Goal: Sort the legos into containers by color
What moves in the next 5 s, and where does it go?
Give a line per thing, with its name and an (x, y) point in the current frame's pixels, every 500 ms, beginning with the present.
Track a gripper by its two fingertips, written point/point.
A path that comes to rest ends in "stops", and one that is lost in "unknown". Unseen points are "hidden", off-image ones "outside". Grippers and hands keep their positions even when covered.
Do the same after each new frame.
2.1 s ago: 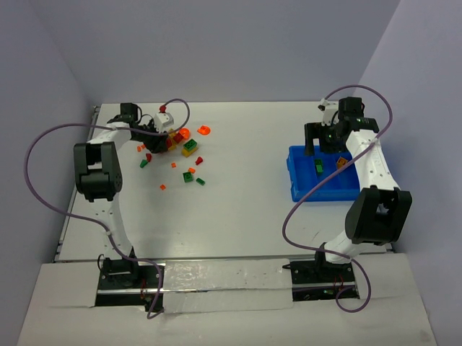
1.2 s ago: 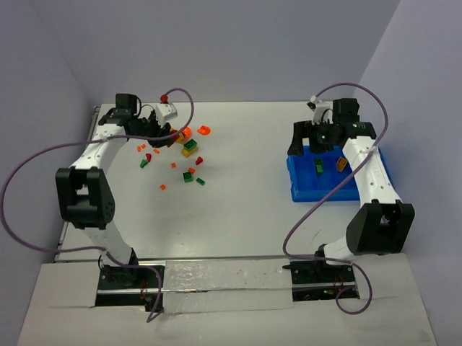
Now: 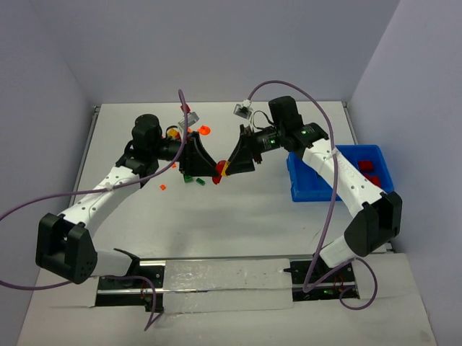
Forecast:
red rounded lego piece: (219, 172) (217, 167) (219, 148) (220, 141) (218, 141) (224, 146) (228, 156) (230, 162) (231, 163) (293, 152) (342, 158)
small yellow lego brick: (226, 168) (234, 168) (312, 168) (345, 170) (348, 173) (349, 175) hidden hidden hidden (349, 176) (349, 176)
robot's left gripper: (220, 169)/(219, 173) (217, 164)/(217, 168) (216, 141)/(218, 145) (216, 139)/(220, 142) (216, 140)/(221, 143) (222, 143)/(226, 146) (228, 157)/(232, 163) (227, 159)/(231, 166) (227, 161)/(231, 168) (208, 143)/(224, 159) (204, 139)/(222, 151)
robot's right gripper: (225, 172)/(226, 164) (233, 169)/(233, 165) (312, 163)/(318, 162) (351, 171)/(360, 170) (346, 171)/(360, 170) (317, 152)/(337, 150) (244, 146)/(257, 145) (228, 156)/(238, 155) (227, 160)/(230, 160) (277, 149)/(281, 149) (364, 154)/(370, 155)

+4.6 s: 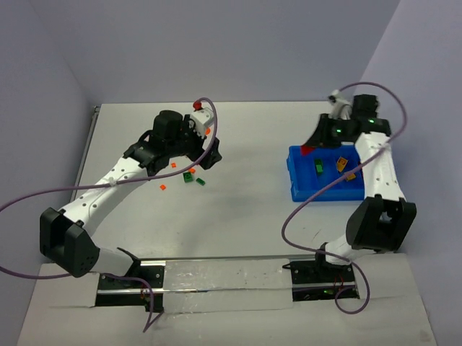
red rounded lego piece: (308, 149) (351, 160) (371, 167) (373, 169) hidden hidden hidden hidden hidden hidden hidden
long yellow lego brick: hidden hidden hidden hidden (175, 136) (175, 136) (175, 136) (175, 136) (177, 138) (182, 141) (183, 146)
green square lego brick: hidden hidden hidden hidden (170, 137) (170, 137) (170, 137) (170, 137) (172, 139) hidden (178, 149)
robot's left gripper: (205, 142)/(222, 157) (204, 138)/(223, 149) (199, 137)/(219, 146) (183, 132)/(203, 138) (158, 125)/(177, 127) (159, 124)/(173, 126) (160, 126)/(176, 124) (163, 130)/(180, 127) (170, 134)/(184, 132) (174, 152)/(186, 152) (167, 142)/(181, 144)
robot's right gripper: (305, 145)/(310, 145) (366, 154)/(372, 156) (371, 164)/(377, 166) (368, 166)/(388, 171) (330, 143)/(356, 144) (306, 143)/(330, 143) (304, 146)/(327, 146) (303, 147)/(327, 147) (303, 149)/(326, 149) stops

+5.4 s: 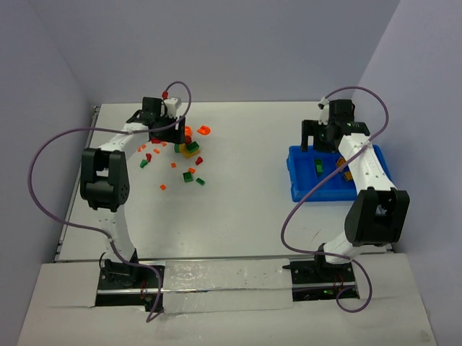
red square lego brick: (188, 140) (188, 141) (187, 140) (187, 140) (184, 130) (221, 141) (230, 145) (233, 146) (234, 149) (266, 150) (322, 146)
long yellow lego brick: (183, 146) (183, 147) (182, 146) (181, 146) (175, 135) hidden hidden (228, 142) (225, 139) (217, 130) (207, 122)
green square lego brick: (178, 149) (178, 149) (176, 147) (175, 147) (170, 137) hidden hidden hidden hidden hidden hidden
robot's left gripper: (170, 138)/(185, 141) (174, 144)/(187, 145) (175, 145)/(185, 146) (175, 145)/(185, 146) (170, 134)/(180, 136) (208, 140)/(218, 147) (217, 145)/(226, 152) (217, 145)/(227, 152) (219, 144)/(228, 151) (193, 126)/(204, 130) (200, 128)/(210, 132)
robot's right gripper: (301, 150)/(325, 151) (301, 150)/(325, 151) (301, 150)/(325, 151) (299, 150)/(322, 151) (281, 139)/(300, 143) (249, 131)/(263, 133) (232, 143)/(243, 145) (231, 145)/(237, 146) (230, 147)/(233, 148) (244, 159)/(247, 160) (347, 156)/(356, 157)

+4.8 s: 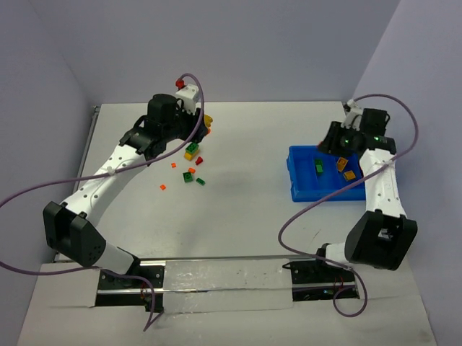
red square lego brick: (322, 146) hidden hidden (368, 177) hidden hidden hidden hidden hidden hidden hidden
long yellow lego brick: (206, 121) (209, 124) (212, 127) (216, 133) (226, 147) (229, 148) (230, 151) (230, 158) (234, 165) (233, 171) (230, 174)
green square lego brick: hidden hidden hidden hidden hidden hidden hidden (223, 158) (228, 161) (227, 168) (223, 171)
robot's left gripper: (197, 126)/(207, 130) (202, 131)/(212, 135) (202, 131)/(212, 135) (210, 139)/(219, 144) (217, 146)/(225, 153) (220, 147)/(228, 156) (223, 149)/(230, 158) (218, 147)/(231, 161) (207, 144)/(214, 156) (221, 165)/(223, 173) (224, 170)/(225, 174)
robot's right gripper: (316, 149)/(324, 150) (371, 170)/(381, 169) (370, 177)/(388, 176) (338, 158)/(358, 156) (264, 146)/(275, 145) (234, 149)/(244, 152) (229, 146)/(237, 150) (228, 151)/(232, 152) (239, 159)/(242, 159) (234, 164)/(235, 161) (230, 169)/(231, 166)

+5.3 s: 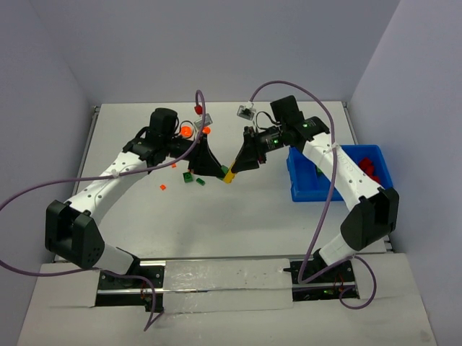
long yellow lego brick: (230, 174) (312, 172) (326, 171) (336, 171) (344, 174) hidden hidden hidden hidden hidden (344, 184)
green square lego brick: (224, 171) (214, 144) (213, 142) (212, 141) (213, 147) (223, 159) (229, 167) (227, 168) hidden hidden (301, 148)
robot's left gripper: (223, 170)/(224, 173) (212, 142)/(215, 146) (210, 139)/(215, 143) (210, 139)/(214, 143) (211, 145)/(216, 148) (221, 157)/(225, 163) (228, 165)/(231, 172) (225, 163)/(229, 170) (227, 164)/(230, 171) (218, 152)/(231, 171) (201, 145)/(217, 160)
robot's right gripper: (232, 170)/(233, 166) (304, 166)/(310, 164) (349, 166)/(358, 165) (350, 166)/(359, 165) (326, 148)/(344, 146) (241, 153)/(250, 153) (227, 161)/(235, 164) (226, 166)/(232, 169) (223, 167)/(226, 170) (228, 169)/(231, 171) (308, 150)/(313, 151)

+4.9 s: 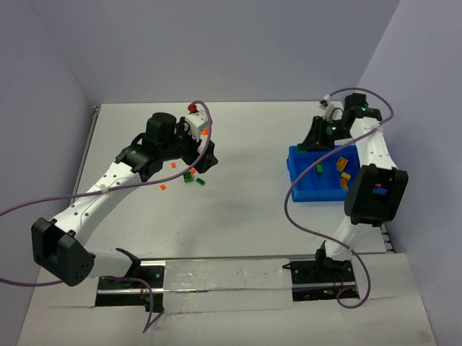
green square lego brick: (301, 148) hidden hidden hidden (327, 171) (327, 171) (327, 171) (327, 171) hidden hidden (327, 171)
green square lego brick: hidden hidden hidden hidden (192, 147) (192, 146) (197, 138) (204, 135) (209, 138) (210, 139) (191, 110)
yellow curved lego brick: hidden hidden hidden hidden (191, 154) (193, 152) (200, 143) (210, 142) (215, 145) (216, 147) (247, 154)
robot's left gripper: (201, 144)/(217, 160) (195, 148)/(213, 161) (184, 147)/(201, 154) (182, 144)/(197, 150) (186, 145)/(198, 150) (189, 149)/(195, 151) (200, 126)/(205, 128) (210, 137)/(209, 137) (215, 140)/(214, 142) (215, 142)/(215, 143) (195, 109)/(197, 113)
robot's right gripper: (298, 149)/(303, 151) (327, 155)/(333, 154) (322, 161)/(333, 159) (308, 159)/(328, 155) (298, 150)/(320, 145) (297, 149)/(319, 145) (260, 146)/(276, 141) (230, 140)/(236, 136) (217, 146)/(220, 141) (216, 146)/(217, 144) (259, 151)/(262, 149)

